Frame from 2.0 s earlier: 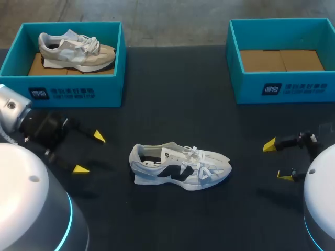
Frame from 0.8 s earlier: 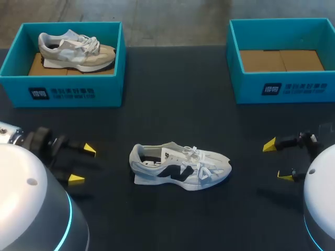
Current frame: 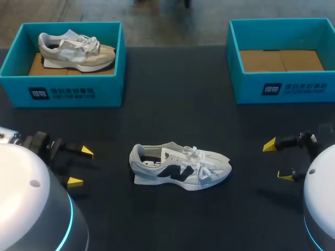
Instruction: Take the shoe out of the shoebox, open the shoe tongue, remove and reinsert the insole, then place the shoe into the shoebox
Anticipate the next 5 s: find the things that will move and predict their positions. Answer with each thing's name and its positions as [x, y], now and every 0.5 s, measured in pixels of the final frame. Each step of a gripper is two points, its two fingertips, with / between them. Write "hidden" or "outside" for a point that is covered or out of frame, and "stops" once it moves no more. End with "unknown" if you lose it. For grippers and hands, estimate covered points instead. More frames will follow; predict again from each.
robot's left gripper: [92, 157]/[83, 181] [92, 157]/[83, 181] [95, 155]/[89, 179] [105, 152]/[101, 175] [115, 151]/[112, 174] [124, 150]/[121, 172] [132, 148]/[128, 170] [135, 149]/[131, 171] [138, 151]/[134, 174] [142, 154]/[139, 176] [147, 155]/[145, 177]

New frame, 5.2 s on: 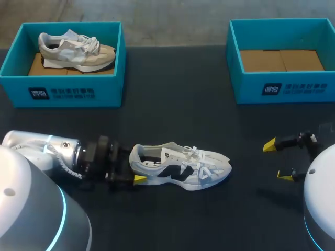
robot's left gripper: [148, 155]/[146, 177] [153, 157]/[152, 179] [154, 156]/[153, 178] [155, 155]/[155, 176] stops
robot's right gripper: [264, 150]/[278, 173] [264, 150]/[278, 173] [264, 150]/[278, 173] [264, 150]/[278, 173] [264, 150]/[278, 173] [265, 150]/[278, 172] [244, 140]/[266, 157] [222, 135]/[251, 148] [217, 135]/[248, 147] [202, 145]/[235, 149] [179, 143]/[212, 144]

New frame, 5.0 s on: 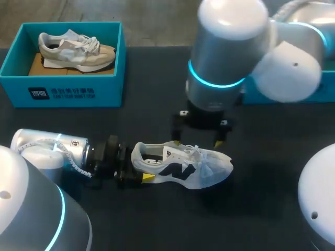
robot's right gripper: [179, 143]/[212, 144] [166, 145]/[198, 144] [159, 144]/[190, 142] [154, 152]/[185, 147] [157, 155]/[186, 147] [158, 154]/[185, 145] [163, 157]/[188, 146] [167, 159]/[192, 148] [174, 155]/[201, 146] [177, 149]/[205, 141] [170, 156]/[198, 149]

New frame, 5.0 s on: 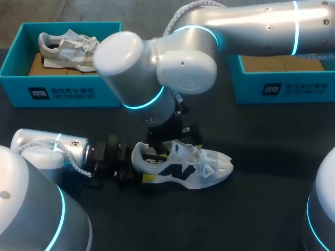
robot's right gripper: [170, 156]/[198, 149] [174, 154]/[189, 150] [176, 153]/[186, 151] [183, 153]/[185, 153] [193, 151]/[194, 151] [213, 153]/[214, 153] [223, 157]/[224, 157] [216, 153]/[229, 160] [204, 138]/[233, 146] [182, 126]/[213, 121] [174, 132]/[184, 123]

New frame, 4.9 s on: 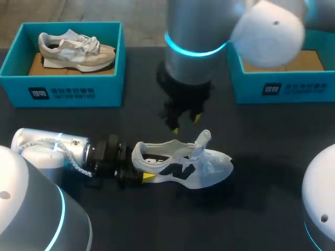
robot's right gripper: [175, 131]/[189, 121] [177, 130]/[178, 130] [177, 133]/[177, 133] [168, 136]/[168, 136] [169, 142]/[169, 142] [165, 148]/[165, 148] [166, 155]/[166, 155] [172, 158]/[172, 158] [177, 159]/[177, 159] [181, 156]/[181, 155] [181, 159]/[181, 156]

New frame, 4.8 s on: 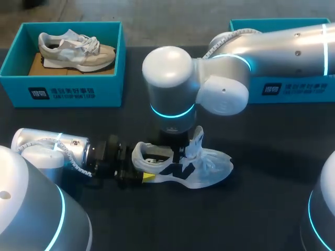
robot's right gripper: [182, 158]/[182, 154] [179, 165]/[180, 162] [179, 169]/[179, 168] [178, 169]/[178, 169] [177, 165]/[177, 165] [182, 160]/[182, 160] [176, 156]/[176, 156] [176, 160]/[176, 160] [180, 161]/[180, 161] [179, 163]/[180, 158] [179, 167]/[180, 160]

